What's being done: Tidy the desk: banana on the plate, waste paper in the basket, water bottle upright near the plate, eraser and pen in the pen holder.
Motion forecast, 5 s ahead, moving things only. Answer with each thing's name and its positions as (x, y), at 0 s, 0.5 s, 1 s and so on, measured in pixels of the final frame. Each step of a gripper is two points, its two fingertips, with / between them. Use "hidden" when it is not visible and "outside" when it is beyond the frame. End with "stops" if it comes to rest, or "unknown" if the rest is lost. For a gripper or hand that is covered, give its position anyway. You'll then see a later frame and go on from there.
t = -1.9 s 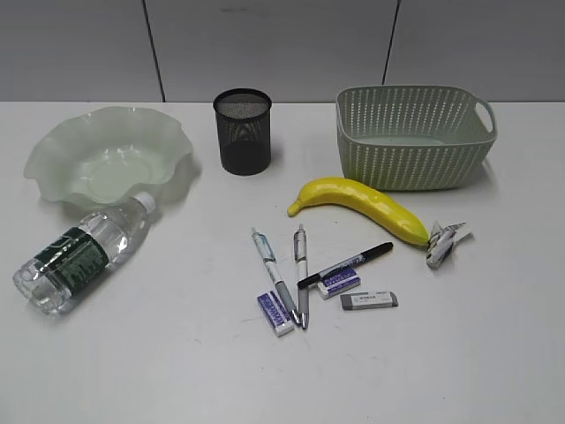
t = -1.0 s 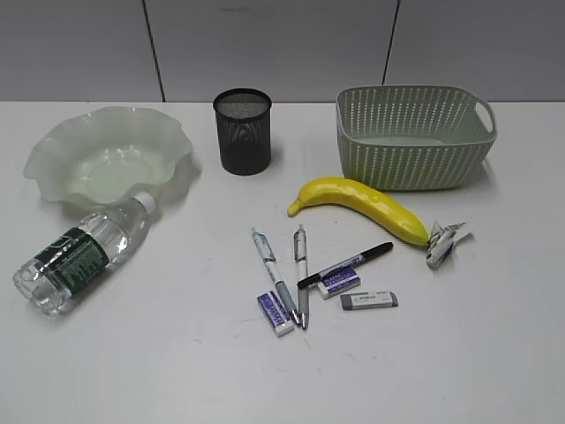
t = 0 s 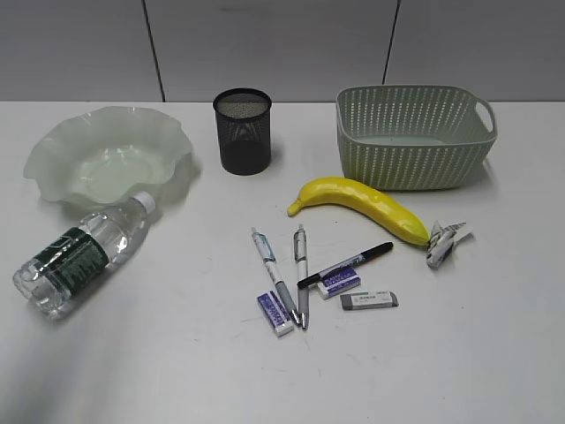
yellow banana: (363, 204) (363, 204) (363, 204) (363, 204) (364, 204) (371, 186) (375, 107) (200, 80) (101, 84) (115, 143) (116, 152)
crumpled waste paper: (446, 243) (446, 243) (446, 243) (446, 243) (448, 243) (462, 241) stops
robot's left gripper: outside (165, 96)/(188, 106) (281, 142)/(299, 167) (310, 166)/(328, 191) (314, 181)/(329, 203) (316, 179)/(325, 194) (301, 90)/(310, 107) (65, 12)/(86, 19) (44, 121)/(64, 124) (44, 135)/(74, 138) outside/(31, 90)

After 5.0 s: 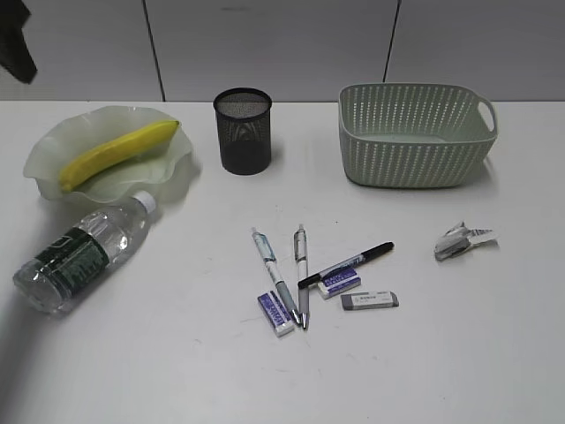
crumpled waste paper: (462, 241) (462, 241) (462, 241) (462, 241) (462, 241) (462, 241) (462, 241) (456, 229) (448, 212) (442, 198) (440, 194)
robot's left gripper: outside/(25, 78) outside stops
robot's right gripper: outside outside outside outside outside (556, 210)/outside (480, 234)/(502, 200) (456, 245)/(477, 217) (465, 242)/(466, 241) (462, 168)/(463, 167) (467, 66)/(469, 65)

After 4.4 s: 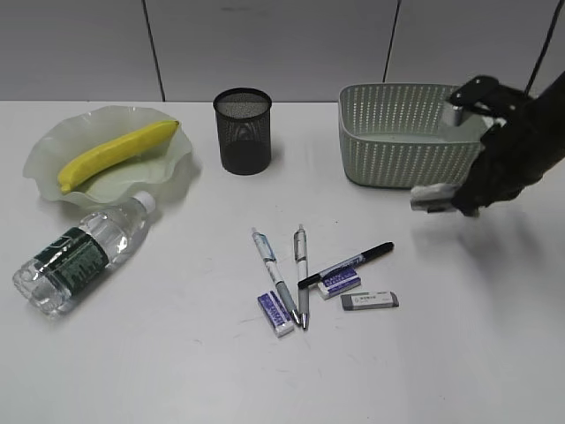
crumpled waste paper: (442, 199) (441, 195) (439, 191) (438, 187) (436, 183) (434, 179) (433, 175) (431, 171) (430, 167) (428, 163) (426, 159)
water bottle with green label: (82, 255) (83, 250) (84, 244) (85, 238) (86, 233) (87, 227) (88, 221) (89, 216) (90, 210) (91, 204) (92, 199)
robot's left gripper: outside outside outside outside outside outside outside outside (30, 204)/(73, 213) (85, 211)/(122, 231) (86, 225)/(124, 247)
robot's right gripper: (464, 201)/(464, 200) (475, 57)/(476, 57) (433, 88)/(467, 79) (464, 96)/(501, 86) (561, 170)/outside outside outside stops

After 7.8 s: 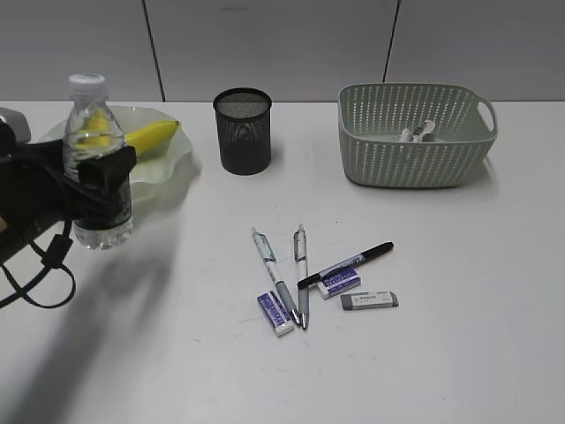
yellow banana: (117, 153) (117, 153) (117, 153) (117, 153) (115, 150) (107, 139) stops
water bottle with green label: (97, 167) (111, 182) (124, 196) (135, 211) (147, 222) (158, 220) (152, 219) (148, 218) (149, 219) (152, 222) (162, 213)
pale green wavy plate: (109, 155) (109, 155) (109, 155) (109, 155) (107, 154) (99, 146) stops
robot's left gripper: (94, 147)/(133, 156) (117, 185)/(152, 194) (127, 182)/(162, 191) (116, 196)/(153, 207) (111, 196)/(154, 209) (129, 182)/(169, 197) (121, 123)/(157, 144) (171, 142)/(203, 160) (163, 176)/(193, 197) (166, 201)/(193, 221) (173, 208)/(198, 222)

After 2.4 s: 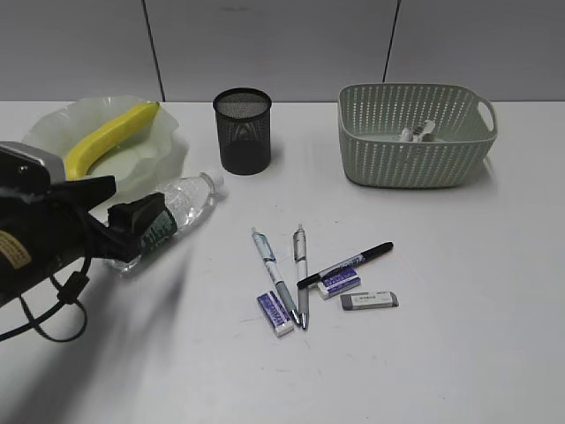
water bottle with green label: (160, 220) (153, 219) (148, 218) (148, 218) (150, 224) (160, 215) (156, 205) (142, 197) (129, 188) (123, 184) (126, 184)
robot's left gripper: (121, 192)/(162, 206) (123, 144)/(159, 164) (164, 136)/(198, 154) (163, 178)/(193, 199) (165, 196)/(194, 217) (169, 209)/(193, 225) (145, 160)/(176, 170) (63, 144)/(109, 152) (98, 136)/(140, 143) (113, 168)/(153, 176) (111, 161)/(154, 170)

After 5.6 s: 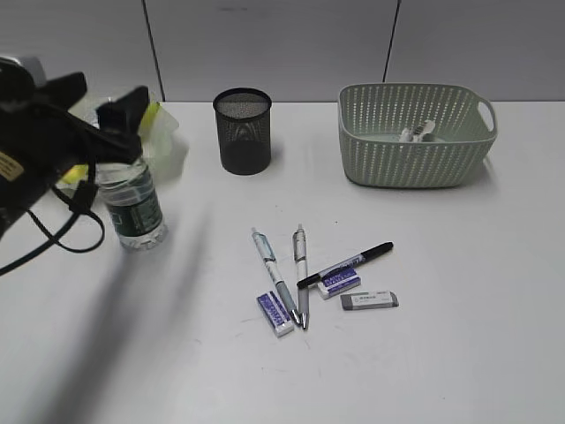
purple and white eraser: (339, 283) (339, 283) (339, 283) (339, 283) (339, 283) (339, 283) (339, 283) (339, 283) (339, 283) (340, 283) (354, 297)
robot's left gripper: (89, 83)/(144, 93) (24, 71)/(77, 77) outside outside stops
robot's right gripper: outside outside outside outside outside (474, 143)/(516, 129) (383, 190)/(432, 192) (334, 228)/(378, 243) (338, 228)/(376, 247) (338, 258)/(372, 275) (349, 253)/(357, 256)

